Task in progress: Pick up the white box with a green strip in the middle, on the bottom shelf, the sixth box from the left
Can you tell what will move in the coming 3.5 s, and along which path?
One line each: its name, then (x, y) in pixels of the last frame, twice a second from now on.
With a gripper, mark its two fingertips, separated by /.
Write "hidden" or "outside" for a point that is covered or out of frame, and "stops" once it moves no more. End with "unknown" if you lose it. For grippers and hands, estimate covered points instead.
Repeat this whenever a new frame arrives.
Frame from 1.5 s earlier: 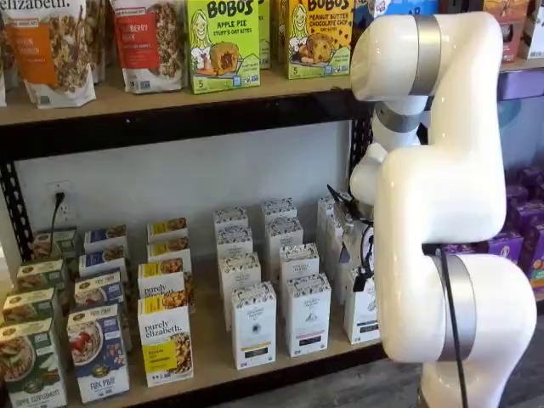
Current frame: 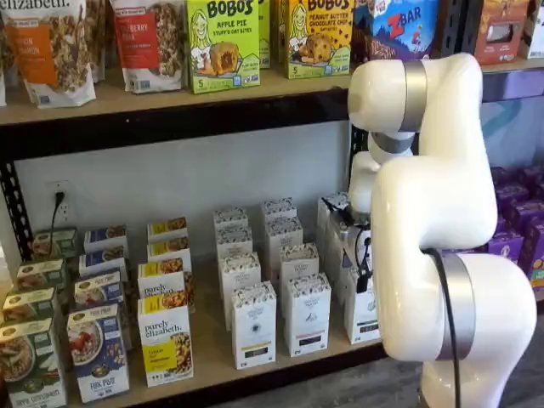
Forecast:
white box with green strip: (367, 306) (367, 306) (367, 306) (367, 306) (367, 306) (369, 308) (368, 313) (367, 318)
robot gripper: (358, 290)/(400, 283) (359, 290)/(400, 283) (359, 292)/(400, 285) (359, 293)/(398, 286) (359, 292)/(392, 286) (360, 293)/(390, 287) (359, 297)/(391, 292) (358, 300)/(391, 295)

